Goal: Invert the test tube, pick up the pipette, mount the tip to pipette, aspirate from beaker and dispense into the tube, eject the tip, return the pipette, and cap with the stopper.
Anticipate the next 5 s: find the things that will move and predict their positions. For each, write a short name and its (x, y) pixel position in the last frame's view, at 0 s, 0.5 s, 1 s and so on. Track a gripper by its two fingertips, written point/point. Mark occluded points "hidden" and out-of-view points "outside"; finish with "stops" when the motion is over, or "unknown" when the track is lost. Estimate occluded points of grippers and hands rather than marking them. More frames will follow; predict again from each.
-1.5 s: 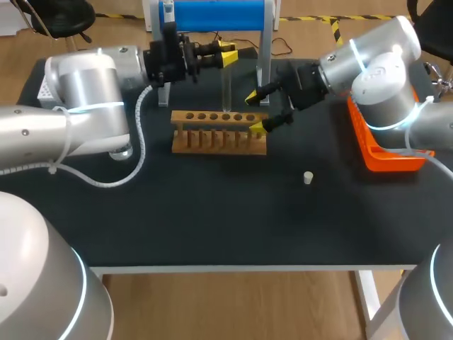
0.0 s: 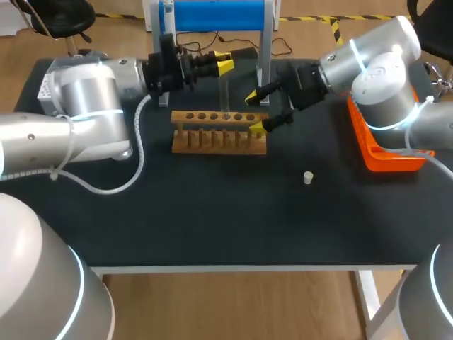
clear glass test tube: (224, 86) (224, 88) (224, 90) (225, 92) (225, 94) (224, 97) (224, 100) (224, 102) stops
robot's left gripper: (231, 56)/(233, 61) (233, 59)/(235, 64) (232, 63)/(234, 68) (234, 66)/(235, 70) (233, 68)/(235, 73) (231, 72)/(232, 76) (232, 75)/(233, 79) (231, 77)/(233, 81) (231, 79)/(233, 83) (232, 80)/(233, 84) (232, 82)/(234, 86)

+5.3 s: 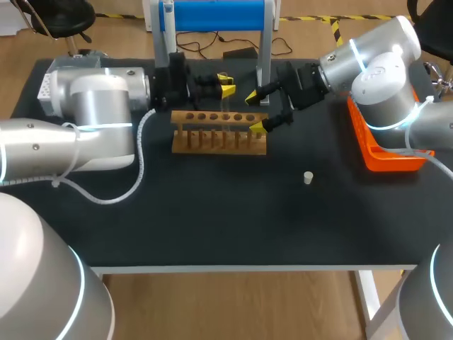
robot's left gripper: (233, 81)/(235, 86) (231, 74)/(238, 94) (226, 74)/(235, 94) (211, 65)/(218, 86) (179, 63)/(188, 82) (154, 64)/(166, 84) (154, 65)/(166, 84) (140, 71)/(154, 90) (101, 80)/(119, 95) (71, 88)/(94, 100) (41, 89)/(66, 98)

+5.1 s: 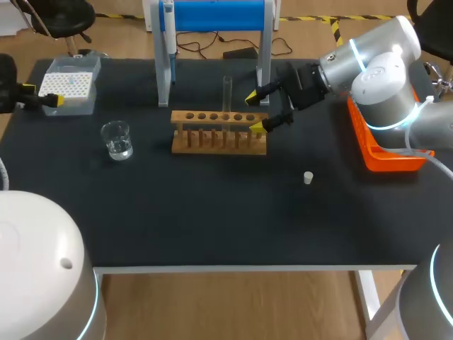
robot's left gripper: (36, 89)/(61, 97) (34, 87)/(60, 95) (34, 87)/(60, 95) (36, 77)/(63, 86) (42, 76)/(70, 82) (50, 78)/(78, 83) (54, 76)/(82, 80) (56, 74)/(84, 77) (60, 75)/(79, 77) (64, 75)/(78, 76) (65, 76)/(78, 77)

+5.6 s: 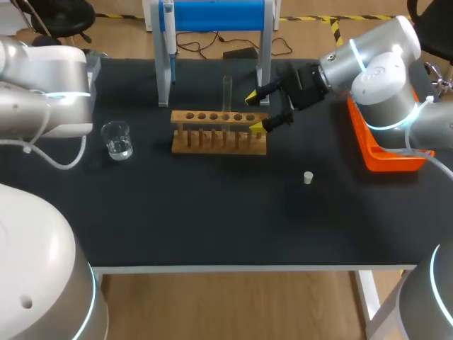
robot's left gripper: (67, 77)/(76, 78) (68, 78)/(76, 79) (70, 79)/(75, 79) (71, 79)/(73, 79) (69, 76)/(71, 76) (65, 67)/(68, 67) (61, 54)/(63, 55) (90, 48)/(92, 49) (100, 58)/(102, 59) (83, 59)/(84, 61) (83, 58)/(83, 60)

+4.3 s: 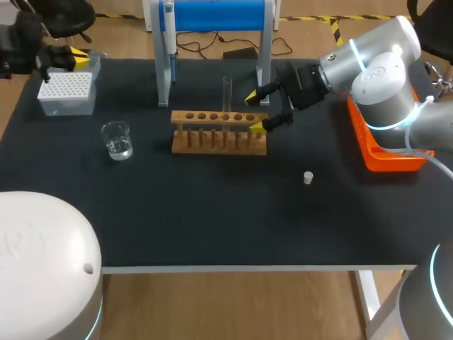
blue pipette tip: (89, 64) (97, 65) (105, 66) (144, 73) (177, 79) (186, 82) (196, 85) (201, 86) stops
robot's left gripper: (87, 58)/(88, 60) (83, 58)/(83, 60) (107, 57)/(107, 60) (152, 58)/(152, 61) (185, 71)/(185, 73) (199, 74)/(200, 76) (204, 76)/(205, 79) stops
robot's right gripper: (249, 130)/(245, 105) (249, 130)/(245, 105) (249, 130)/(245, 105) (249, 130)/(245, 105) (249, 130)/(245, 105) (249, 130)/(245, 105) (249, 130)/(245, 105) (249, 130)/(245, 105) (251, 127)/(247, 102) (267, 129)/(261, 101) (268, 143)/(263, 111)

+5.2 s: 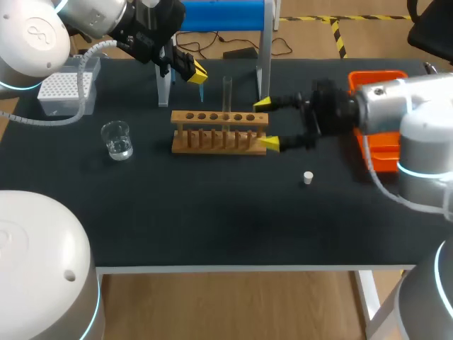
blue pipette tip: (201, 86) (201, 86) (201, 86) (201, 86) (201, 86) (201, 86) (200, 86) (203, 89) (241, 106) (284, 125) (326, 143)
robot's left gripper: (205, 76)/(205, 78) (205, 76)/(205, 78) (205, 76)/(205, 78) (205, 76)/(205, 78) (205, 76)/(205, 78) (205, 76)/(205, 78) (204, 75)/(205, 77) (204, 70)/(207, 84) (203, 64)/(208, 90) stops
robot's right gripper: (258, 142)/(253, 111) (229, 120)/(223, 94) (213, 108)/(208, 81) (200, 103)/(197, 77) (194, 101)/(190, 75) (189, 98)/(185, 75) (187, 89)/(186, 85) (190, 89)/(190, 87) (227, 108)/(226, 106) (283, 127)/(282, 125) (322, 149)/(321, 147)

